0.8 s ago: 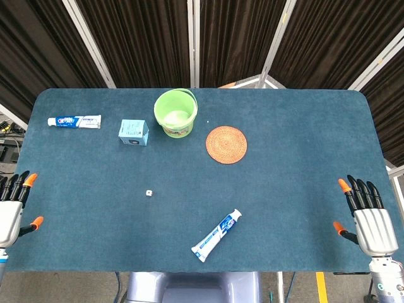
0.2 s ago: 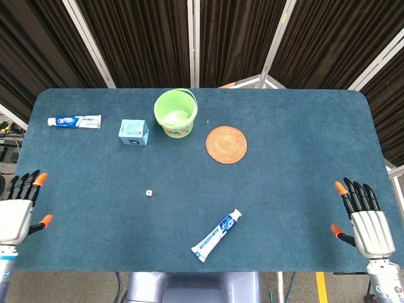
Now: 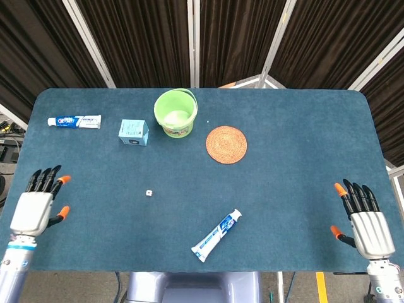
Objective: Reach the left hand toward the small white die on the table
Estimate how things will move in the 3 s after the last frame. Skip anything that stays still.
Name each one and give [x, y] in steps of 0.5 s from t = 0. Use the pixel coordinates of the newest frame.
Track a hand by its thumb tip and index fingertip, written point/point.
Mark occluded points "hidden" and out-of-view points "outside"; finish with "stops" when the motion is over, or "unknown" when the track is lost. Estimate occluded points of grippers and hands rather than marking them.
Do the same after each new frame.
small white die: [149, 193] [149, 193] [149, 193] [149, 193] [152, 190] [162, 182] [194, 178]
left robot hand: [68, 208]/[69, 177] [117, 196]/[122, 176] [144, 196]/[149, 180] [149, 197]/[153, 184] [151, 194]/[155, 182] [160, 186]/[167, 174] [158, 187]/[166, 163]

